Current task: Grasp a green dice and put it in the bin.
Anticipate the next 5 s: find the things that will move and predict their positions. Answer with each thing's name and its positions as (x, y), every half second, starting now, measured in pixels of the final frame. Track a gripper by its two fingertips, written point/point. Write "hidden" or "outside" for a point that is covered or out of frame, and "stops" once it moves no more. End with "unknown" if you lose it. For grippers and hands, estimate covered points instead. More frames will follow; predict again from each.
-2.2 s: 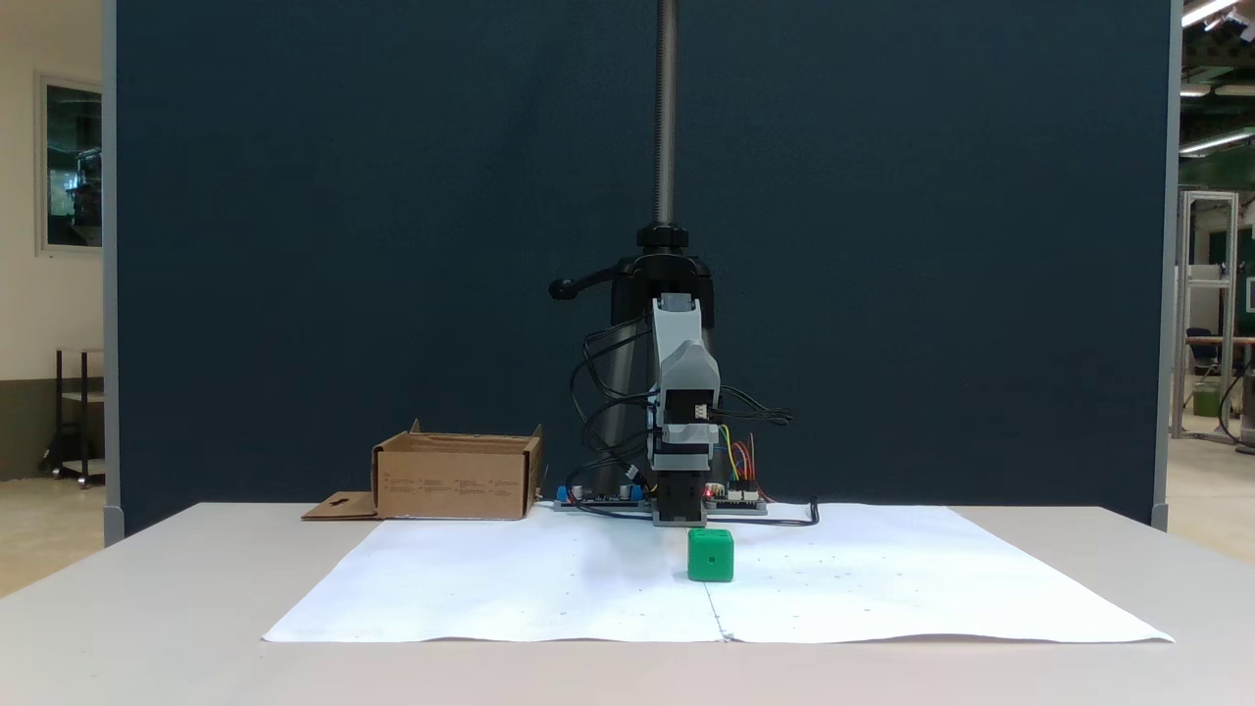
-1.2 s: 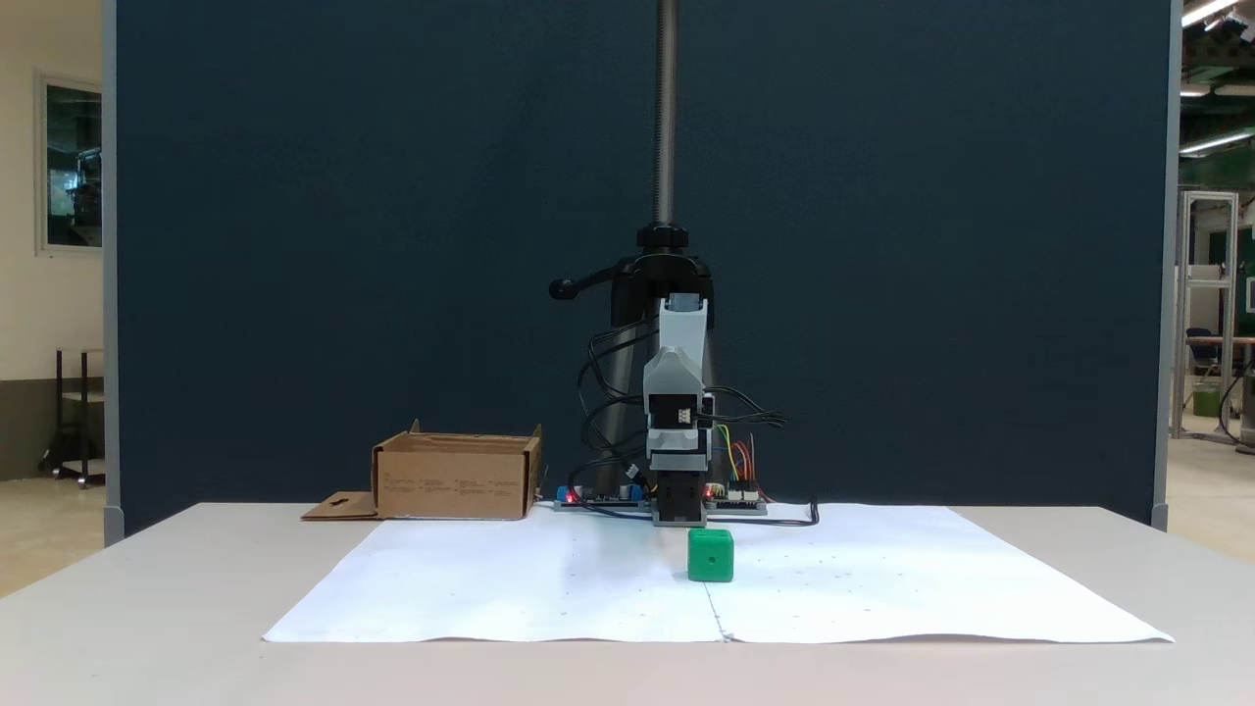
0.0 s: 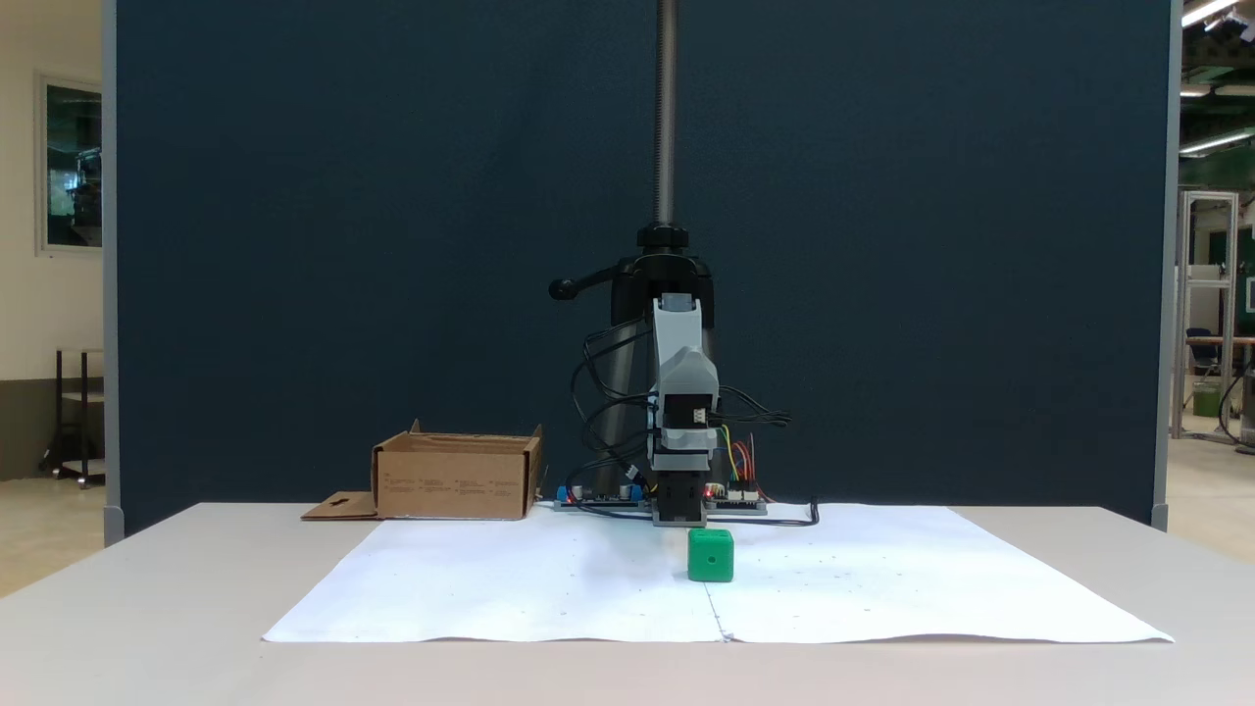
gripper: (696, 333)/(702, 394) (691, 336)/(695, 401) (686, 351)/(689, 406) (699, 437)/(705, 460) (709, 483)/(716, 493) (725, 522)/(729, 523) (730, 541)/(731, 538) (733, 558)/(731, 552) (724, 577)/(724, 568) (723, 589)/(723, 576) (723, 588)/(723, 582)

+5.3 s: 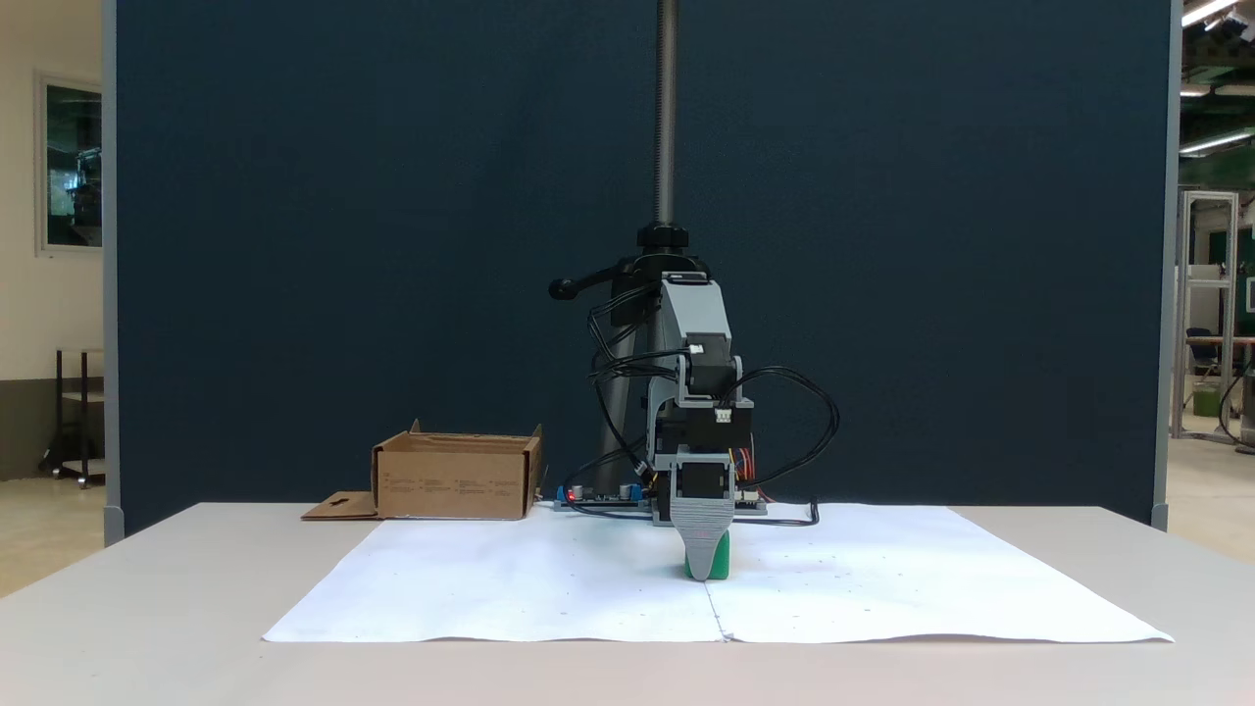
green dice: (706, 555) (652, 504) (513, 411) (447, 370) (444, 374) (456, 415) hidden hidden hidden hidden hidden
gripper: (719, 588)/(720, 582) (655, 527)/(666, 531) (447, 380)/(472, 404) (392, 346)/(413, 369) (413, 339)/(428, 360) (421, 413)/(442, 426) (404, 405)/(442, 428) (378, 296)/(408, 336) (424, 222)/(456, 280) (592, 217)/(612, 282) (678, 440)/(687, 483)

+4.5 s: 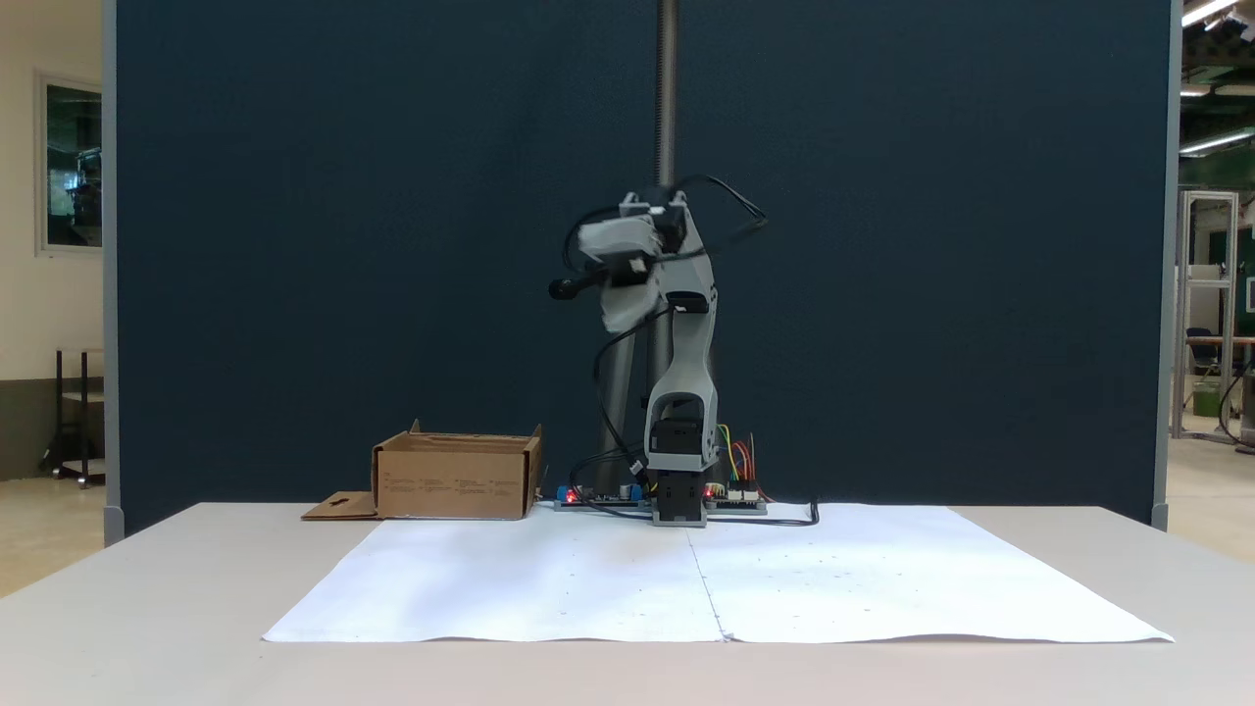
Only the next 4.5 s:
gripper: (592, 217)/(612, 282) (678, 440)/(687, 483) (679, 485)/(688, 531) (680, 425)/(689, 484) (684, 367)/(688, 431) (694, 347)/(691, 410) (692, 347)/(689, 410) (686, 347)/(683, 410) (680, 348)/(676, 411) (690, 347)/(687, 410)

